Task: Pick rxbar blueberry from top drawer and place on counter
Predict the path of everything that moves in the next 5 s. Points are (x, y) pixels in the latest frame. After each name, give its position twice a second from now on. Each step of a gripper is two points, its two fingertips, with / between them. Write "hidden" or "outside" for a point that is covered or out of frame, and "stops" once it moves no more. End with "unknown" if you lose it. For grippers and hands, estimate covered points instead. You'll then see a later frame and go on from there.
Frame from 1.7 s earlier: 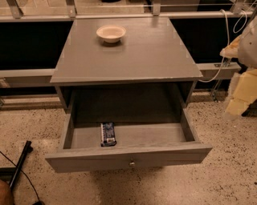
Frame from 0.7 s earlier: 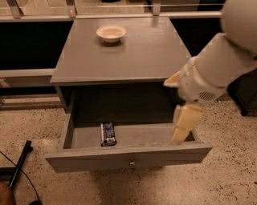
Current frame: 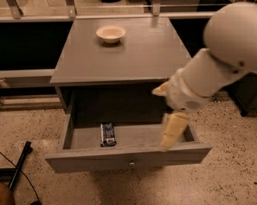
robot gripper with yellow fingers: (152, 92)/(163, 150) (122, 91)/(131, 146) (108, 94)/(115, 149) (101, 101)/(107, 153) (99, 103)/(103, 152) (99, 102)/(101, 148) (102, 102)/(102, 146) (105, 102)/(103, 145) (106, 102)/(103, 143) (105, 104)/(102, 142) (103, 108)/(100, 143)

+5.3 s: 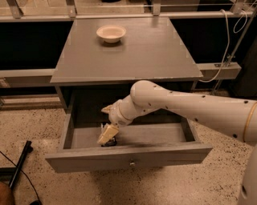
dark blue RXBAR snack bar: (108, 134) (108, 134) (108, 134) (108, 134) (108, 134) (108, 134) (108, 135) (105, 133) (103, 130) (102, 124) (102, 118)
robot gripper with yellow fingers: (101, 111)/(100, 144) (101, 113)/(102, 145) (101, 116)/(104, 147) (103, 118)/(105, 148) (104, 119)/(106, 148) (106, 120)/(107, 148) (105, 122)/(106, 147) (103, 122)/(103, 143) (101, 121)/(100, 139) (99, 115)/(99, 134) (99, 108)/(100, 128)

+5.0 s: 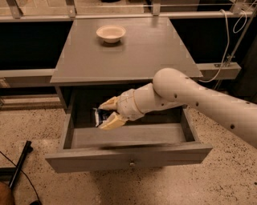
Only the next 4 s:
dark blue RXBAR snack bar: (102, 118) (109, 100) (116, 83) (120, 70) (118, 68) (116, 68) (116, 68) (117, 69) (118, 70)
robot gripper with yellow fingers: (99, 108)/(100, 128) (106, 90)/(106, 110) (114, 73)/(113, 91) (118, 61)/(117, 78) (117, 60)/(115, 75) (115, 60)/(113, 75) (116, 60)/(113, 75) (120, 55)/(116, 76) (132, 39)/(124, 78)

